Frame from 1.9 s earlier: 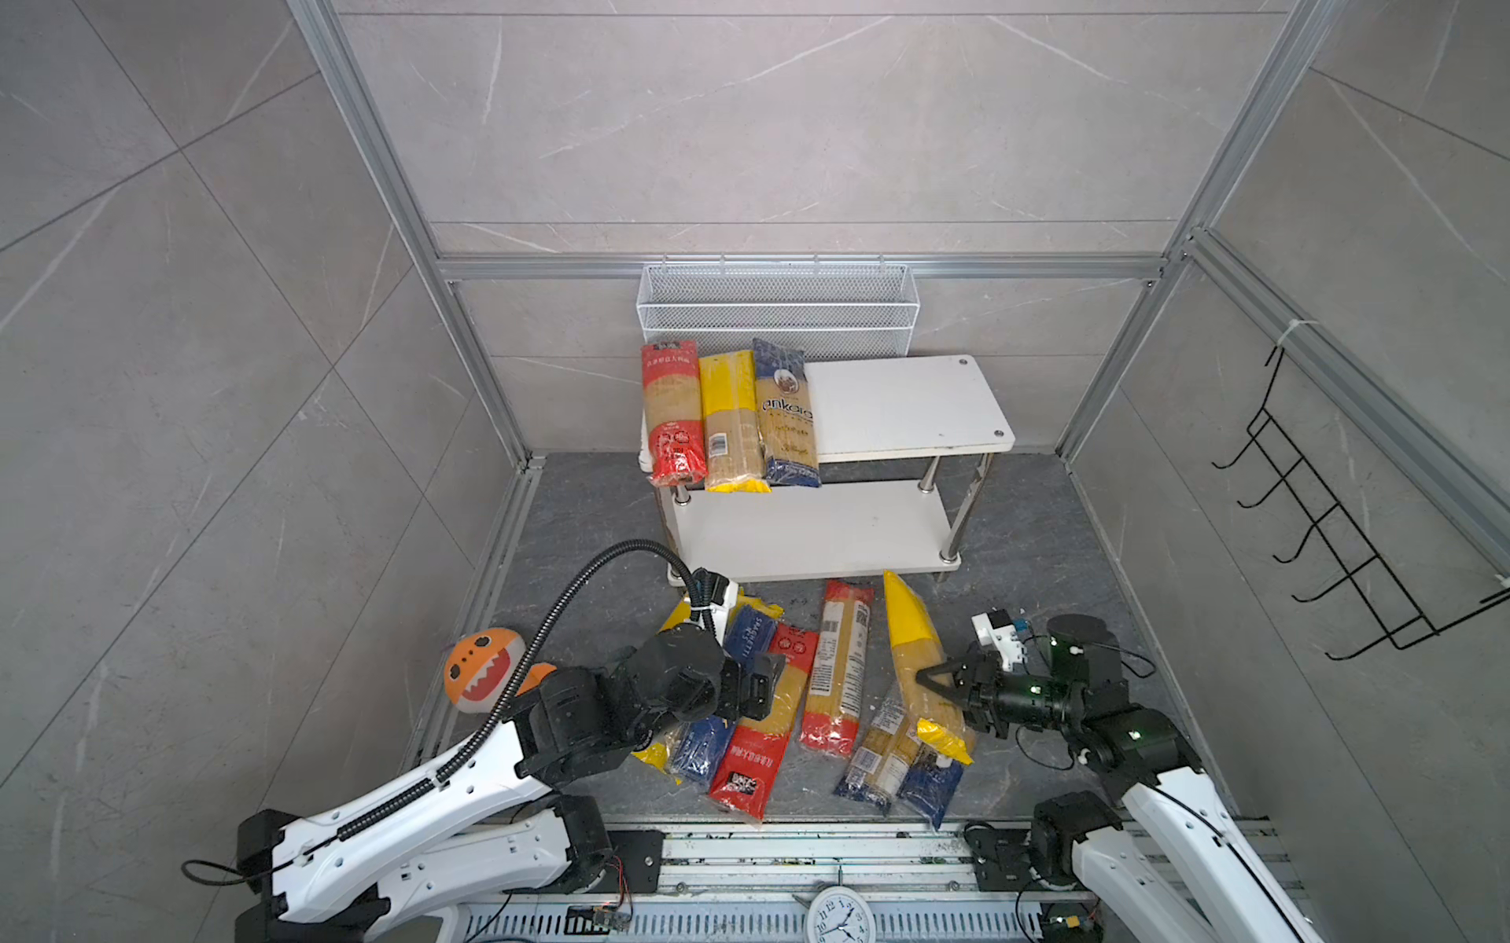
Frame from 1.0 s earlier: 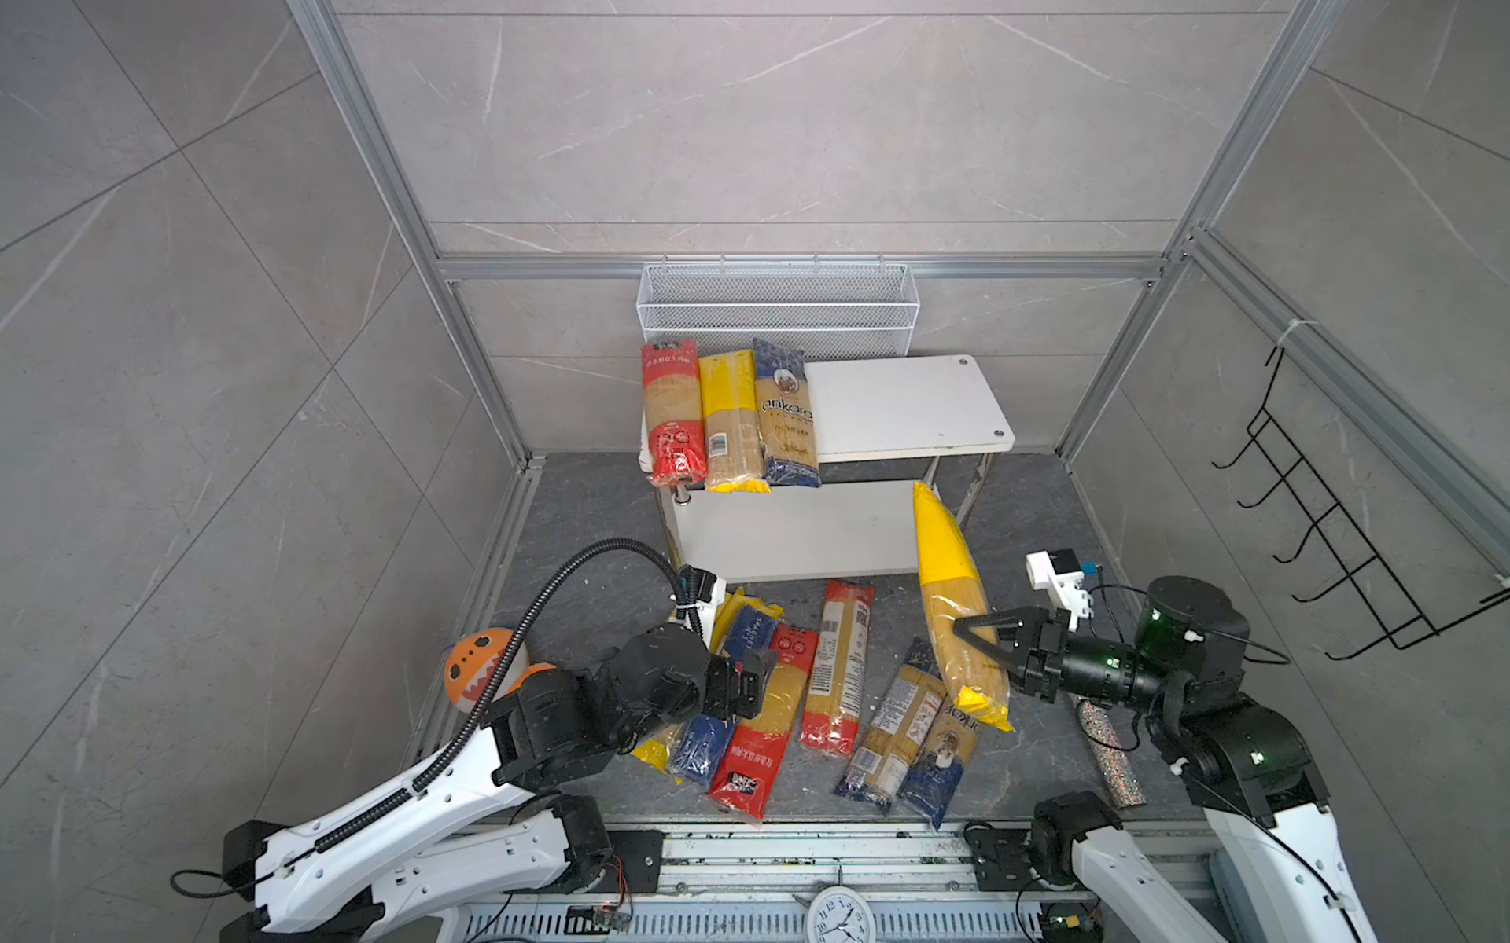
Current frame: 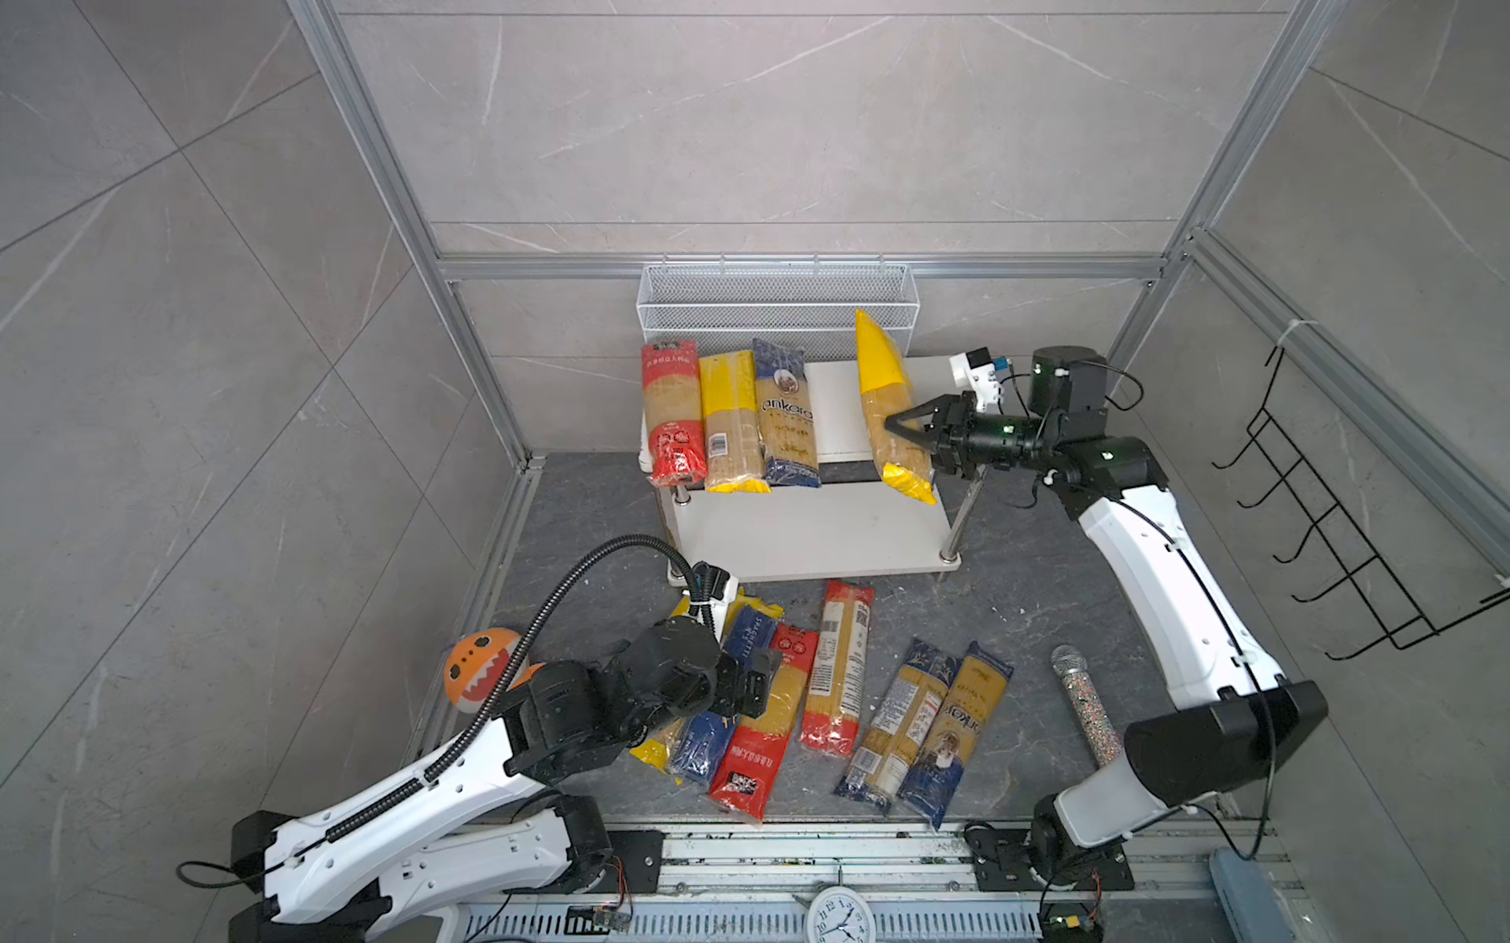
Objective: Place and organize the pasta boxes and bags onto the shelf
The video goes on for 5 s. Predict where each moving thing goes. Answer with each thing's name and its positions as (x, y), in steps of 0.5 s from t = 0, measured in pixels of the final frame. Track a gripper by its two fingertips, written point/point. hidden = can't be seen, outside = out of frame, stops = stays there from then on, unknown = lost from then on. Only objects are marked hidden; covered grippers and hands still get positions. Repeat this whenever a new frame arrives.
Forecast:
yellow spaghetti bag: (892, 408) (865, 408) (850, 412) stops
navy and clear spaghetti bag: (956, 733) (956, 733) (956, 733) (956, 733) (956, 733) (956, 733) (956, 733) (954, 733) (946, 728) (951, 716) (981, 668)
left gripper: (776, 658)/(762, 707) (776, 658)/(760, 706) (758, 669)/(742, 711) (728, 687)/(714, 723) (739, 700)/(725, 743) (777, 708)/(763, 753) (797, 702)/(783, 751) (806, 681)/(791, 725) (792, 678)/(775, 719) (775, 681)/(755, 723) (753, 681)/(737, 722)
right gripper: (882, 422)/(892, 427) (857, 412)/(867, 418) (860, 400)/(871, 409) (887, 388)/(901, 401) (927, 538)/(939, 550) (926, 645)/(936, 657) (944, 700)/(963, 691) (941, 719)/(968, 718) (932, 716)/(955, 720) (936, 708)/(952, 713) (959, 667)/(973, 675)

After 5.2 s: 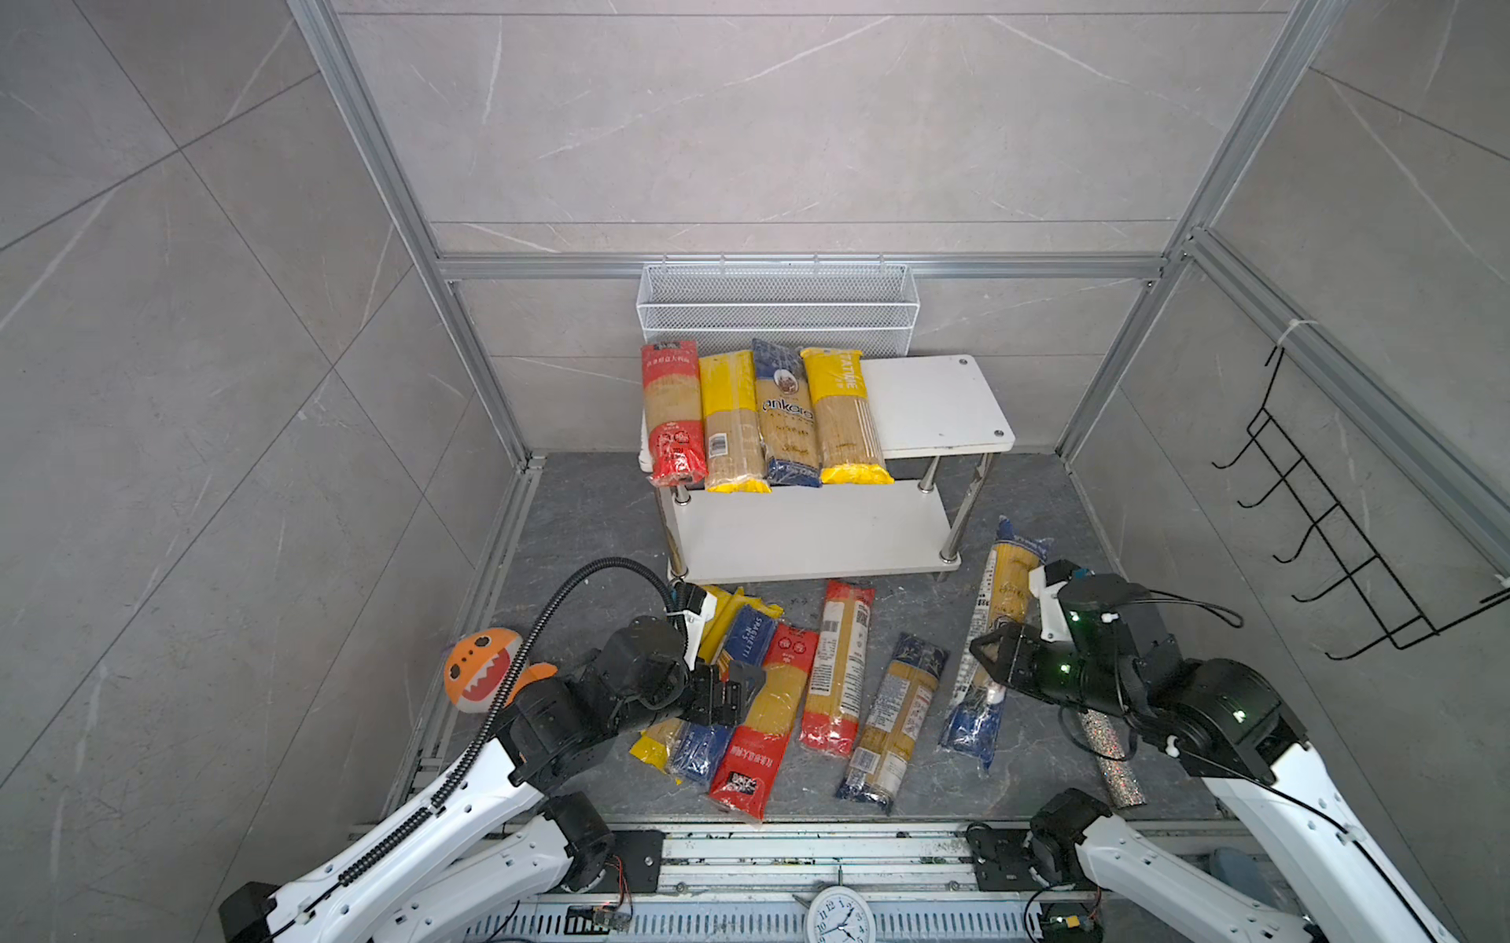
navy and clear spaghetti bag: (993, 646) (982, 535) (973, 421) (954, 381) (928, 397) (906, 410) stops
left gripper: (743, 679)/(731, 719) (750, 655)/(738, 697) (758, 599)/(729, 656) (781, 563)/(740, 628) (804, 558)/(764, 616) (817, 558)/(781, 610) (770, 592)/(746, 640) (723, 625)/(710, 670) (725, 648)/(712, 691) (730, 671)/(717, 711) (736, 694)/(722, 732)
right gripper: (967, 646)/(981, 655) (954, 542)/(968, 551) (945, 425)/(959, 435) (931, 376)/(945, 386) (911, 383)/(924, 392) (898, 393)/(910, 402) (927, 421)/(939, 430) (956, 448)/(968, 458) (937, 533)/(951, 531) (915, 622)/(930, 608) (893, 711)/(910, 686)

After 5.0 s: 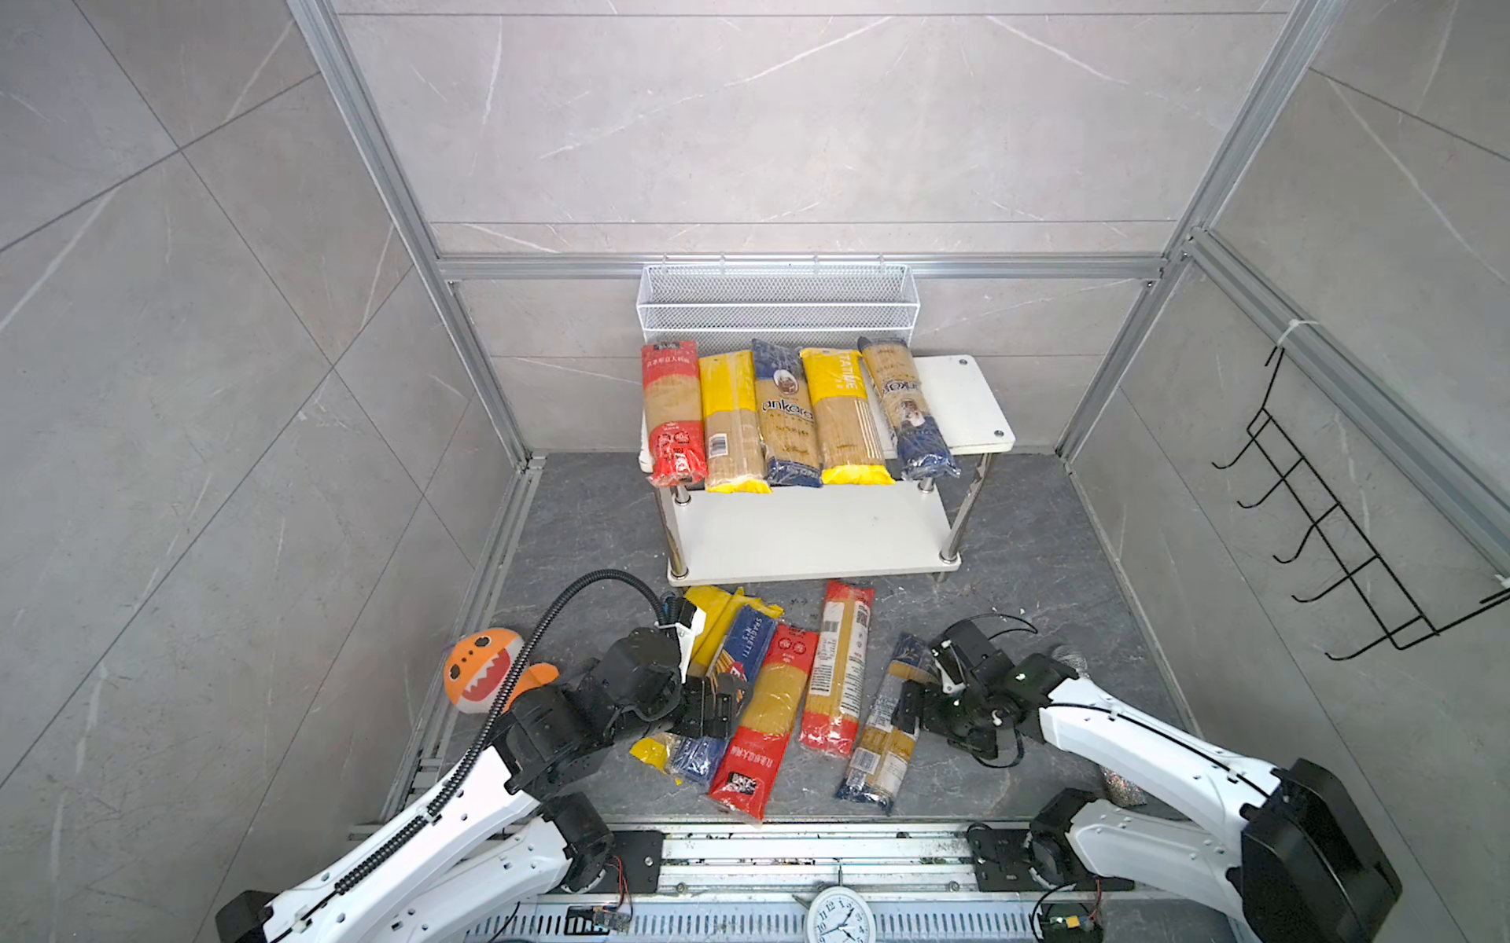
navy spaghetti bag with white labels: (892, 721) (889, 721) (886, 717) (911, 707) (956, 695) (1009, 591) (1036, 425) (1001, 381) (972, 391) stops
left gripper: (736, 695)/(722, 733) (726, 697)/(711, 740) (720, 702)/(697, 752) (720, 698)/(699, 749) (720, 686)/(708, 736) (741, 659)/(729, 702) (747, 640)/(734, 686) (754, 629)/(736, 678) (764, 623)/(742, 673) (767, 622)/(743, 672) (749, 643)/(728, 693)
right gripper: (892, 717)/(908, 691) (861, 722)/(879, 695) (855, 711)/(878, 704) (888, 703)/(908, 709) (937, 700)/(951, 707) (984, 604)/(998, 611) (1010, 441)/(1025, 448) (979, 392)/(991, 399) (955, 387)/(966, 396) (945, 377)/(961, 392) (935, 449)/(951, 465)

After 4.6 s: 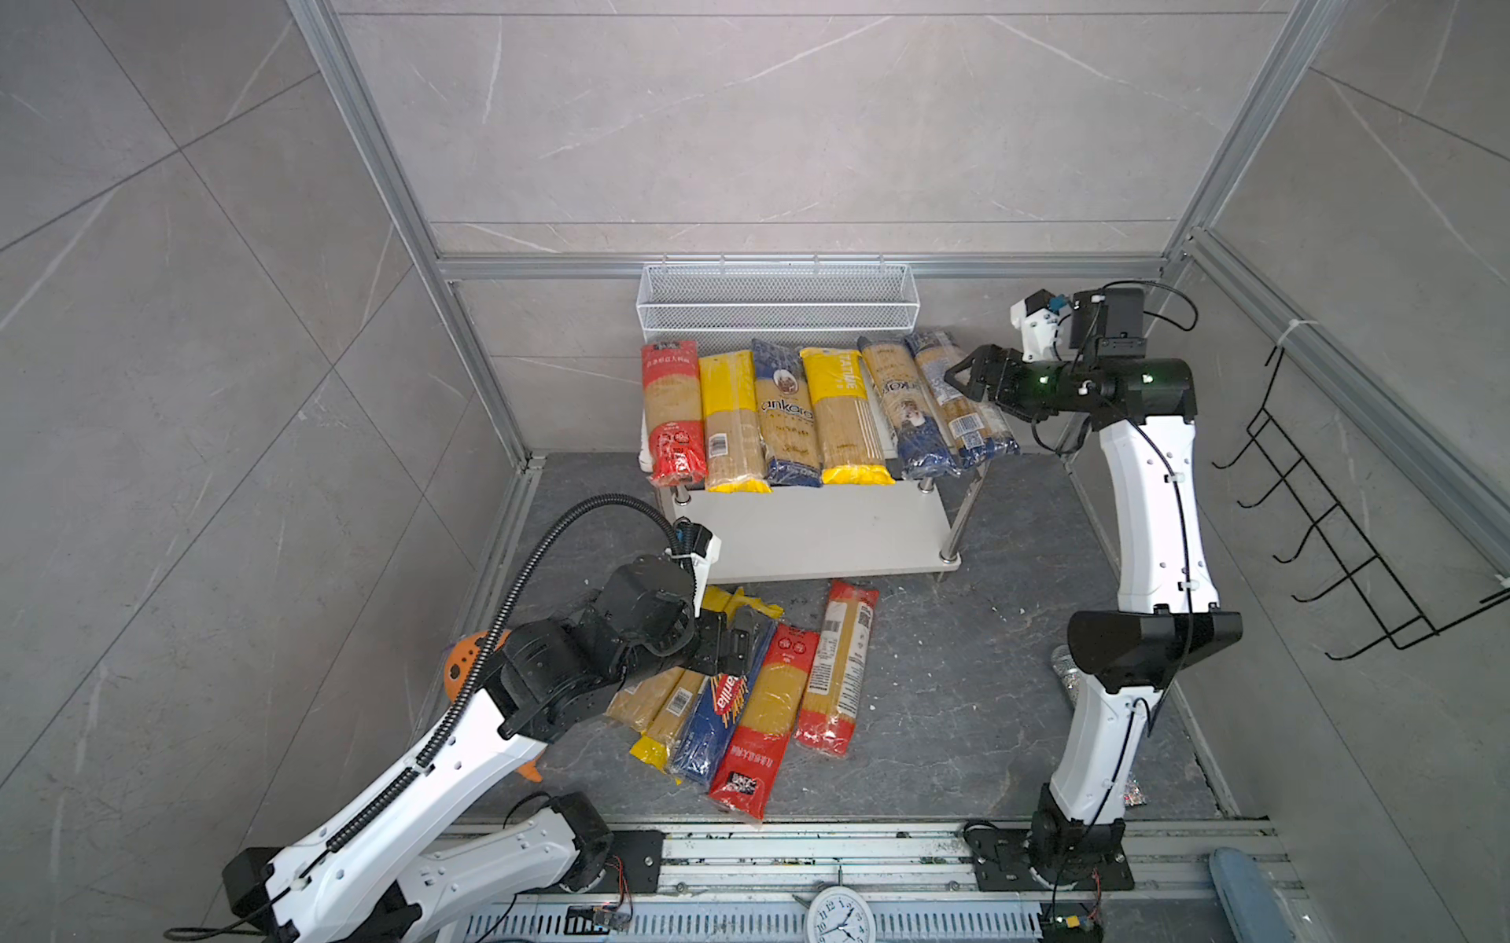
red spaghetti bag with white labels: (835, 670) (835, 670) (835, 670) (835, 670) (835, 670) (835, 670) (835, 670) (832, 660) (841, 673) (840, 682) (805, 633)
left gripper: (767, 622)/(743, 672) (745, 648)/(725, 699) (723, 675)/(706, 726) (708, 694)/(694, 746) (720, 687)/(706, 737) (718, 688)/(704, 739) (702, 698)/(688, 750) (695, 703)/(683, 755) (697, 697)/(684, 750) (697, 685)/(683, 740) (684, 677)/(670, 735)
right gripper: (944, 375)/(960, 391) (933, 467)/(949, 484) (922, 560)/(938, 577) (903, 640)/(919, 650) (854, 671)/(867, 647) (814, 673)/(826, 642) (811, 678)/(834, 660) (815, 670)/(836, 666) (830, 683)/(845, 683) (832, 692)/(844, 692) (795, 645)/(807, 648)

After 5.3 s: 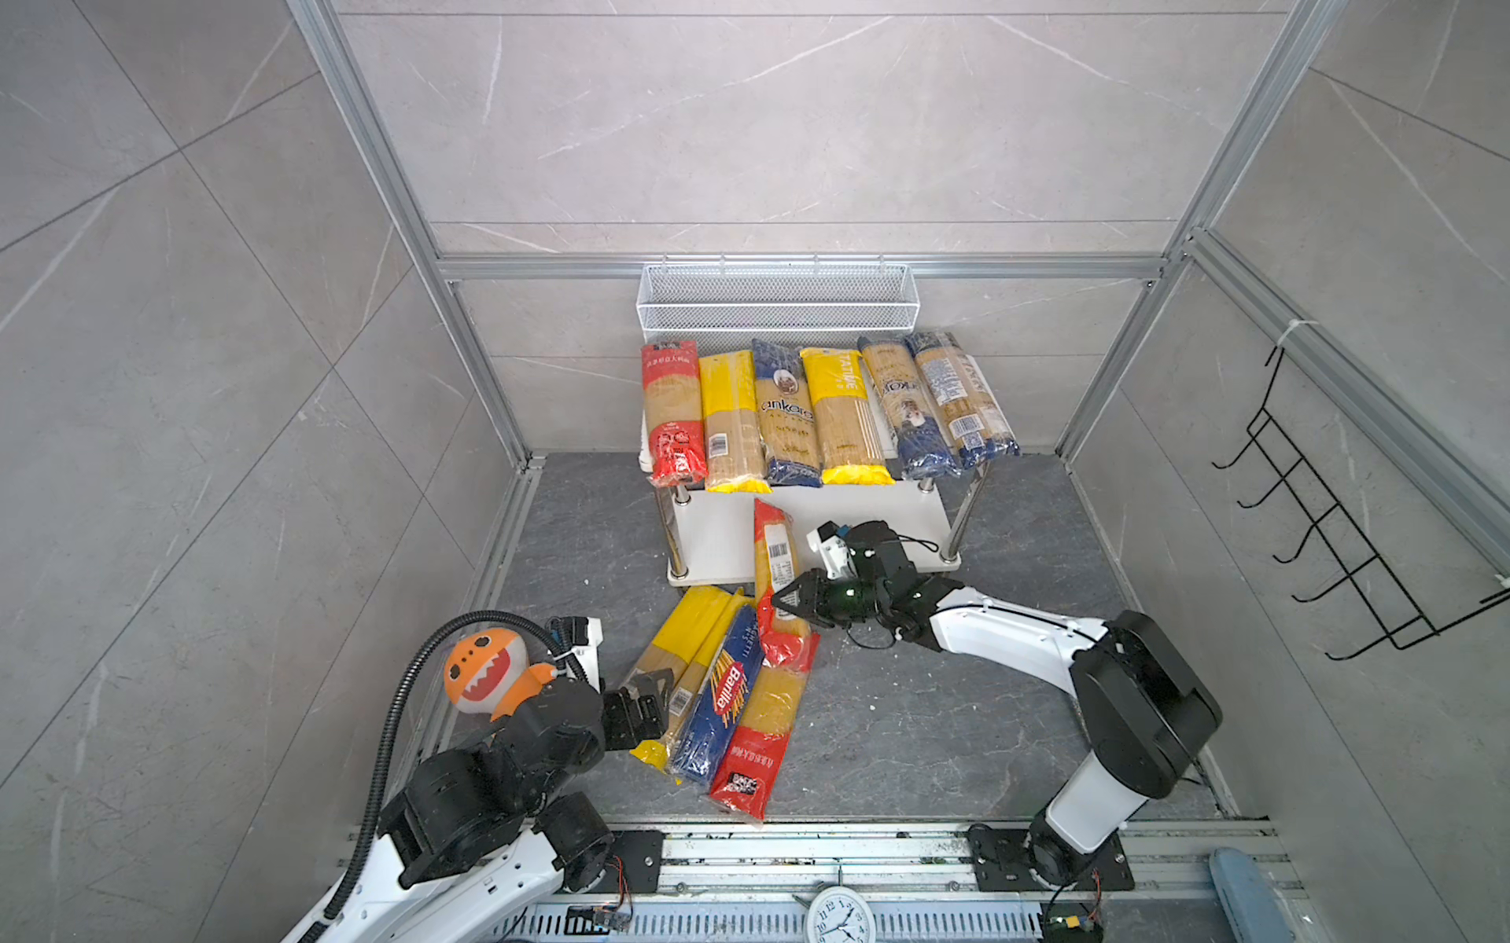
red spaghetti bag with white labels: (781, 585) (742, 543) (721, 521) (708, 528) stops
blue Barilla spaghetti bag: (722, 698) (722, 698) (722, 698) (722, 698) (722, 698) (722, 698) (722, 698) (723, 698) (738, 703) (790, 716) (821, 671)
red spaghetti bag with clear window: (764, 719) (764, 719) (764, 719) (764, 719) (764, 719) (764, 719) (764, 719) (766, 719) (780, 721) (819, 726) (816, 726)
left gripper: (672, 674)/(658, 733) (675, 672)/(663, 731) (675, 667)/(665, 726) (675, 668)/(666, 727) (684, 686)/(673, 740) (689, 700)/(677, 754) (677, 698)/(660, 757) (664, 698)/(638, 760) (660, 700)/(634, 764) (660, 699)/(635, 762) (690, 685)/(671, 739)
right gripper: (771, 596)/(783, 601) (735, 555)/(746, 557) (713, 537)/(725, 540) (717, 532)/(738, 545) (743, 585)/(766, 581) (753, 677)/(767, 644) (722, 710)/(737, 678) (696, 697)/(718, 681) (721, 699)/(740, 703) (772, 717)/(790, 719) (804, 676)/(818, 678)

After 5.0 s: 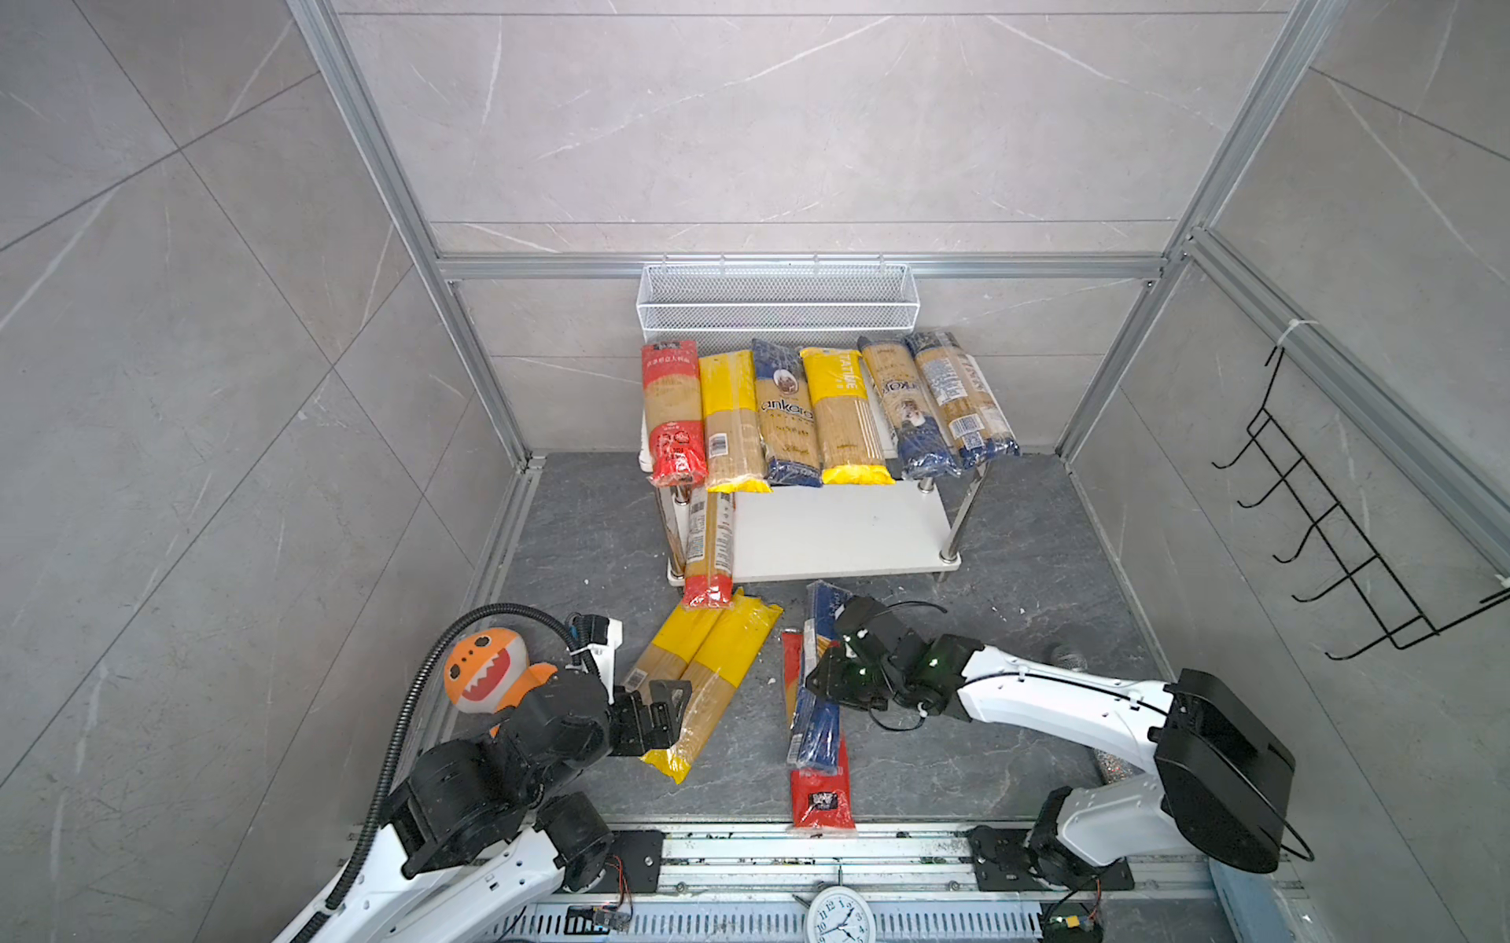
blue Barilla spaghetti bag: (821, 677) (814, 589) (785, 543) (755, 521) stops
left gripper: (689, 686)/(670, 740) (703, 672)/(687, 726) (696, 657)/(679, 714) (695, 653)/(678, 713) (689, 655)/(670, 716) (691, 675)/(675, 732) (709, 681)/(690, 738) stops
right gripper: (805, 681)/(819, 684) (797, 594)/(812, 596) (770, 544)/(784, 547) (749, 518)/(764, 522) (763, 541)/(787, 528) (789, 577)/(812, 561) (790, 670)/(805, 638) (794, 722)/(803, 686) (791, 735)/(796, 697) stops

